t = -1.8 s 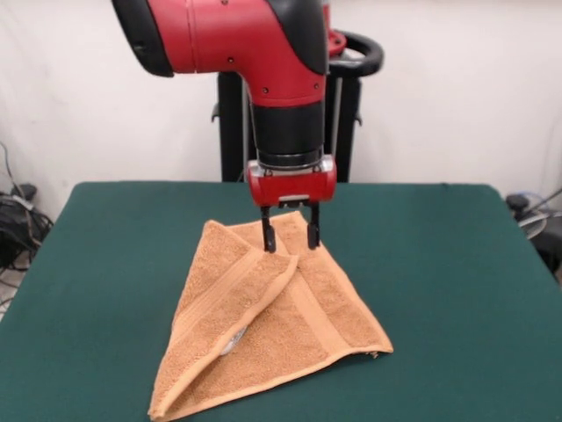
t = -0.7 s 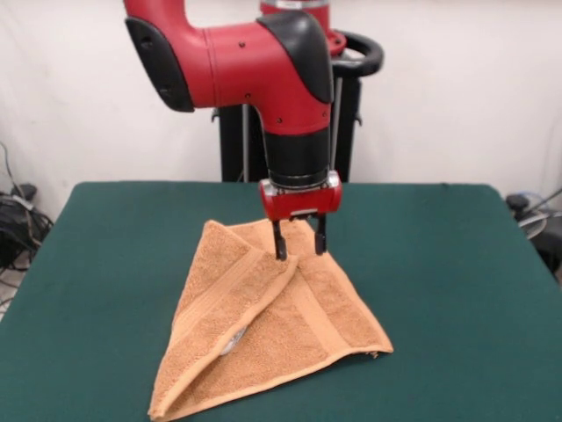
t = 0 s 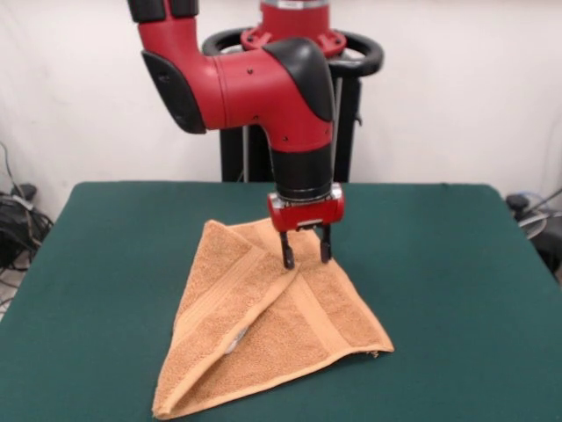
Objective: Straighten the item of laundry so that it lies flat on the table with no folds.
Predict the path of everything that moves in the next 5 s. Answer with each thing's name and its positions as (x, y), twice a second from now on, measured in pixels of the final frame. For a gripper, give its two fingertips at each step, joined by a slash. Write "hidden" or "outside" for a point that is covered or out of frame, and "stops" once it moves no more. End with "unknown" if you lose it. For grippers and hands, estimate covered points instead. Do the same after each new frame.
gripper: (324, 258)/(299, 263) (323, 258)/(298, 263) (322, 258)/(297, 263) (315, 259)/(290, 264) (315, 259)/(290, 264) (315, 259)/(290, 264) (314, 259)/(288, 264) (312, 259)/(286, 264) (312, 259)/(286, 264) (294, 263)/(294, 263) (294, 263)/(294, 263)

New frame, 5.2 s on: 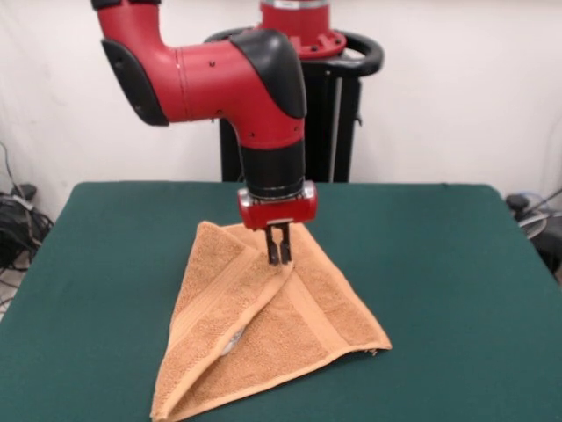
gripper: (281, 257)/(281, 257) (266, 246)/(263, 246) (275, 244)/(247, 247) (284, 247)/(256, 250) (313, 257)/(287, 263) (322, 260)/(297, 266) (322, 260)/(297, 266) (320, 261)/(295, 267) stops

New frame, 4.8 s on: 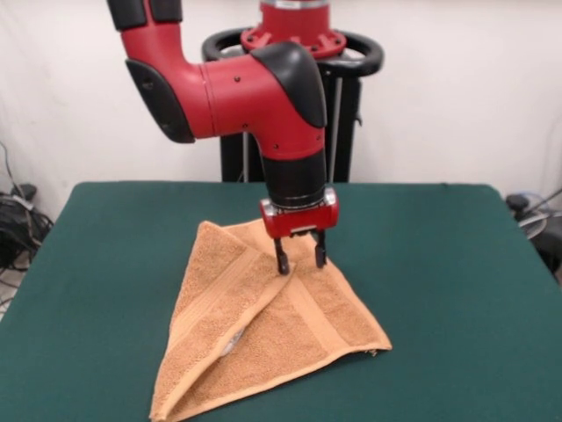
gripper: (320, 263)/(295, 269) (312, 265)/(286, 270) (290, 274)/(263, 278) (285, 277)/(258, 281) (278, 267)/(251, 270) (273, 250)/(247, 252) (285, 246)/(259, 248) (298, 249)/(274, 252) stops

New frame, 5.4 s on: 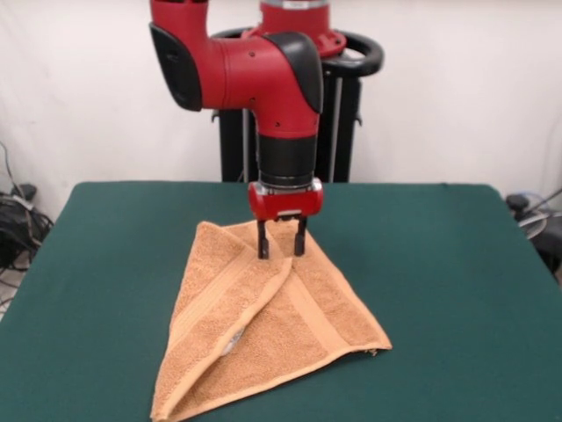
gripper: (296, 252)/(272, 255) (296, 252)/(272, 255) (285, 254)/(285, 254) (285, 254)/(285, 254) (296, 252)/(273, 256) (296, 252)/(273, 256) (296, 253)/(272, 256) (278, 258)/(278, 258) (279, 258)/(278, 258) (294, 257)/(269, 260) (294, 256)/(270, 260)

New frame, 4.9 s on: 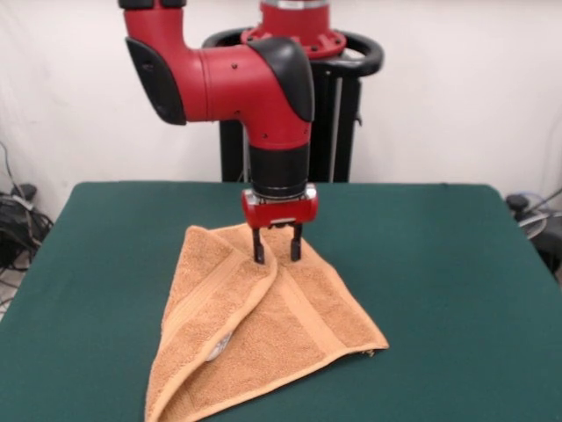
gripper: (294, 256)/(270, 260) (294, 257)/(270, 261) (289, 252)/(262, 254) (285, 247)/(257, 249) (303, 253)/(276, 256) (317, 255)/(292, 259) (317, 259)/(292, 264) (313, 269)/(287, 273) (313, 272)/(288, 276) (312, 272)/(287, 276) (308, 274)/(283, 278)

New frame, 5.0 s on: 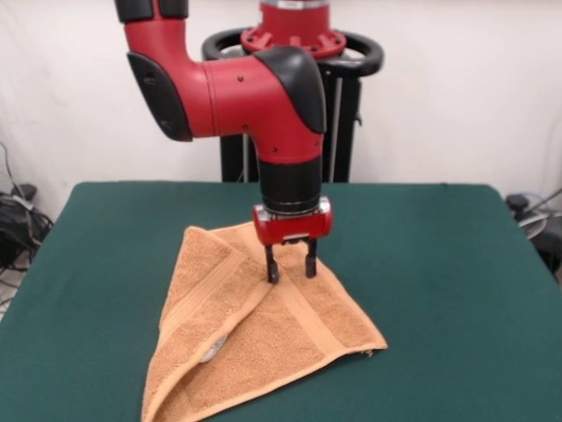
orange towel: (250, 321) (249, 322) (247, 322) (239, 325) (220, 331) stops
gripper: (309, 274)/(283, 278) (308, 274)/(282, 279) (308, 274)/(282, 279) (294, 274)/(268, 281) (254, 283)/(227, 289) (236, 289)/(208, 295) (229, 287)/(200, 293) (222, 286)/(193, 291) (225, 278)/(196, 284) (227, 273)/(199, 279) (231, 274)/(204, 280)

